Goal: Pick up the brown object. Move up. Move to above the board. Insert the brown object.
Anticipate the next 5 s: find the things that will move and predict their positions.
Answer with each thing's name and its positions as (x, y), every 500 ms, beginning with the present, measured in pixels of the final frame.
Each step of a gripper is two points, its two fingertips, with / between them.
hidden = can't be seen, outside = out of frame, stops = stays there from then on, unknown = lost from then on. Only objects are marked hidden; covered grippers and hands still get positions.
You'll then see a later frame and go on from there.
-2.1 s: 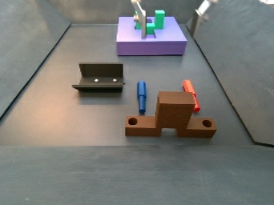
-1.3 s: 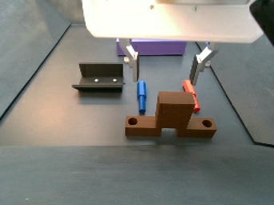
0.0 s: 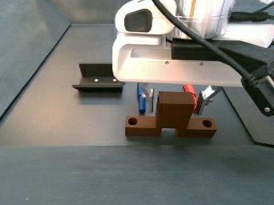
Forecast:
brown T-shaped block with two holes: (173, 117) (172, 116) (171, 115) (170, 108) (173, 82) (184, 22) (178, 3) hidden hidden hidden hidden
gripper: (151, 108)/(195, 111) (161, 109)/(181, 110) (161, 106)/(181, 107) (158, 101)/(178, 102) (160, 79)/(182, 80) outside outside outside outside outside outside

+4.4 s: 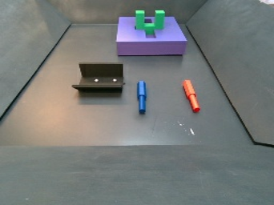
brown T-shaped block with two holes: hidden hidden hidden hidden (152, 0) (150, 1) (149, 3) (149, 6) (151, 12) (150, 18) (149, 19)
gripper: outside outside outside outside outside outside outside outside outside (148, 2)/(148, 6) (147, 5)/(147, 8)

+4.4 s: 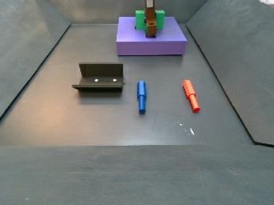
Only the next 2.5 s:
gripper: (148, 1)/(148, 4) (147, 5)/(147, 8) (145, 6)/(145, 9) (145, 6)/(145, 9) stops

